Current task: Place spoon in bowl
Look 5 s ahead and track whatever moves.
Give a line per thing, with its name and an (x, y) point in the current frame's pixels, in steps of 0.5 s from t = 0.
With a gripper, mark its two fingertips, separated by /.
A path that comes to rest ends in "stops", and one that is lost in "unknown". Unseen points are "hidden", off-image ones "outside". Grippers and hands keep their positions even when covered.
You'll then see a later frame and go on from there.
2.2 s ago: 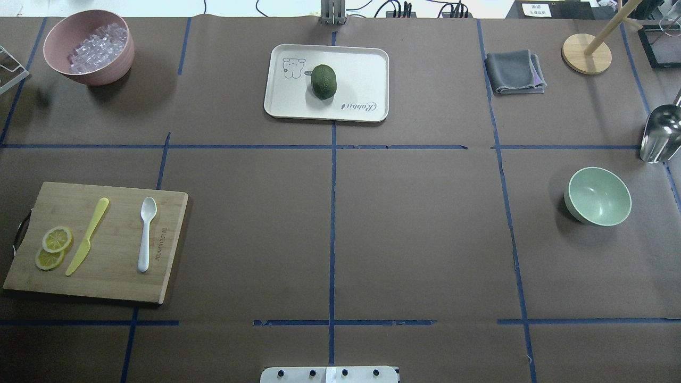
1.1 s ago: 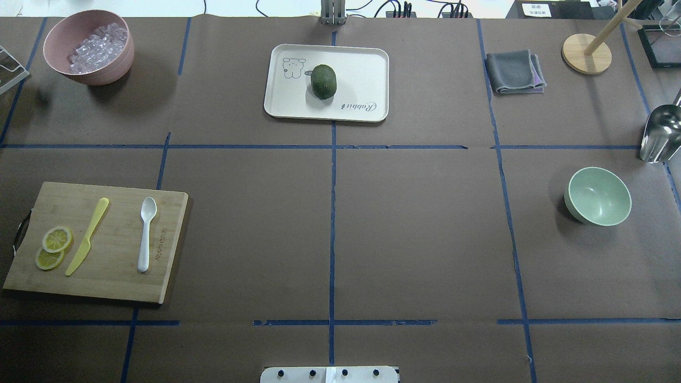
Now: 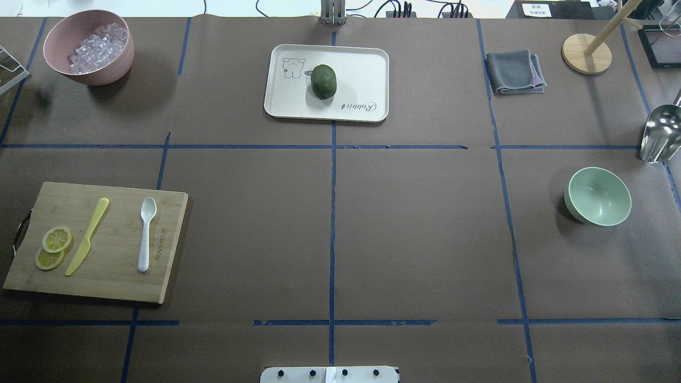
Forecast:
green bowl: (598, 196) (598, 196) (598, 196) (598, 196) (595, 195) (587, 180) (511, 166) (411, 156) (355, 182) (321, 199) (324, 201)
robot's right gripper: outside (633, 169)/(669, 173) (607, 184)/(642, 186) (605, 192)/(637, 193) (617, 196)/(620, 196) (611, 186)/(613, 186) (548, 150)/(550, 151) (435, 168)/(437, 168) (363, 198)/(366, 198) (350, 207)/(352, 207) (354, 208)/(356, 208)

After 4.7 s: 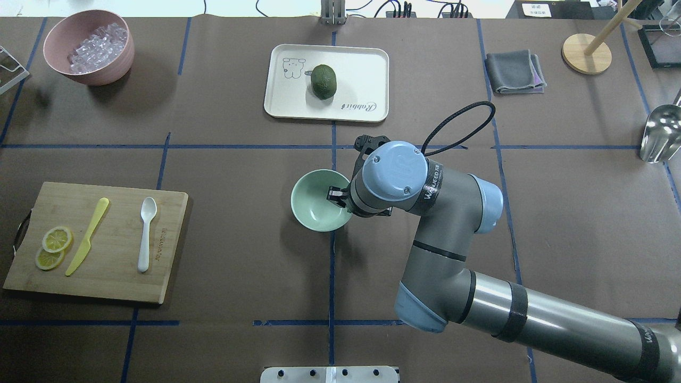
robot's left gripper: outside outside outside outside outside/(38, 164) (85, 210)/(130, 205) (117, 221)/(158, 216) (126, 220)/(163, 216) (128, 222)/(162, 218) stops
robot's right gripper: (352, 207)/(354, 208) (352, 206)/(360, 208) (344, 192)/(377, 201) (372, 167)/(416, 176) (426, 139)/(472, 143) (489, 125)/(535, 122) (531, 116)/(577, 111) (540, 114)/(585, 109) stops

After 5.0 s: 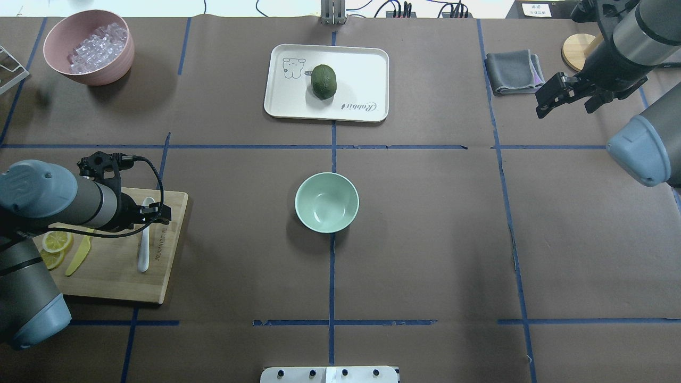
white spoon: (146, 232) (146, 232) (146, 232) (146, 232) (146, 232) (145, 233) (142, 235) (139, 237) (186, 233) (287, 222) (330, 216)
robot's left gripper: (133, 224)/(166, 219) (135, 230)/(167, 226) (131, 233)/(162, 230) (133, 234)/(161, 230) (134, 237)/(160, 233) (134, 237)/(157, 235) (141, 237)/(151, 236) (133, 243)/(141, 242) (172, 234)/(180, 232) (291, 223)/(299, 220) (327, 215)/(335, 212)

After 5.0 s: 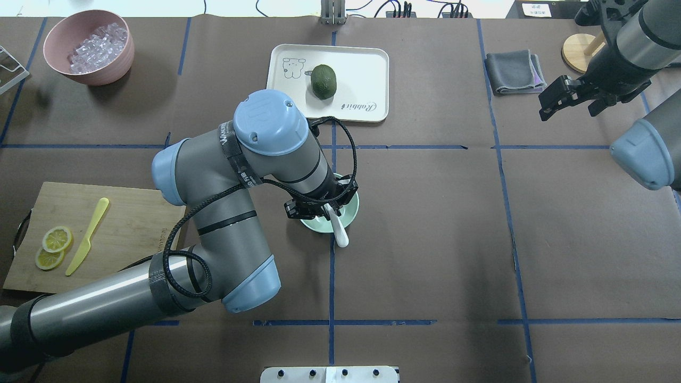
robot's left gripper: (327, 215)/(335, 212) (327, 215)/(336, 212) (306, 212)/(344, 196) (238, 191)/(284, 180) (134, 152)/(180, 148) outside/(38, 131) outside outside outside stops
robot's right gripper: (543, 117)/(589, 112) (546, 117)/(592, 112) (600, 120)/(645, 112) (662, 137)/outside outside outside outside stops

